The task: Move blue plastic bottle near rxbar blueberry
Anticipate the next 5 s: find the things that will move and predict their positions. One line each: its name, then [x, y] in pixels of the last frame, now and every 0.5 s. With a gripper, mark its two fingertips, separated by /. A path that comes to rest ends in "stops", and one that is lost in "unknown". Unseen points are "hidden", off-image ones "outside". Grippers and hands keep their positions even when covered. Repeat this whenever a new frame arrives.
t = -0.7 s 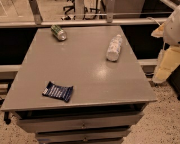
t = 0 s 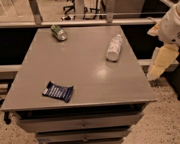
clear plastic bottle with blue label: [114, 48] [114, 48] [114, 48] [114, 48] [114, 48] [115, 48] [118, 49] [114, 50] [116, 49] [112, 48] [105, 47]
robot gripper: [150, 79]/[148, 33] [132, 66]/[137, 32] [113, 53]/[125, 30] [100, 43]/[119, 31] [95, 40]/[125, 35] [93, 41]/[124, 40] [93, 43]/[124, 43] [96, 46]/[124, 44] [100, 46]/[120, 43] [100, 46]/[112, 41] [92, 48]/[101, 40]

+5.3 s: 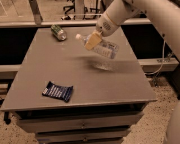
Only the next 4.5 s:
clear plastic bottle with blue label: [100, 47] [90, 56] [80, 66] [74, 67] [69, 69] [69, 71] [70, 75] [71, 75] [72, 75] [76, 74]
robot gripper: [87, 49]/[93, 39] [79, 62]/[83, 48] [69, 74]/[72, 57] [64, 76]/[67, 59] [58, 77]/[62, 61] [57, 80]/[61, 60] [57, 86]/[63, 55] [63, 82]/[70, 53] [69, 79]/[77, 50] [85, 74]/[91, 47]

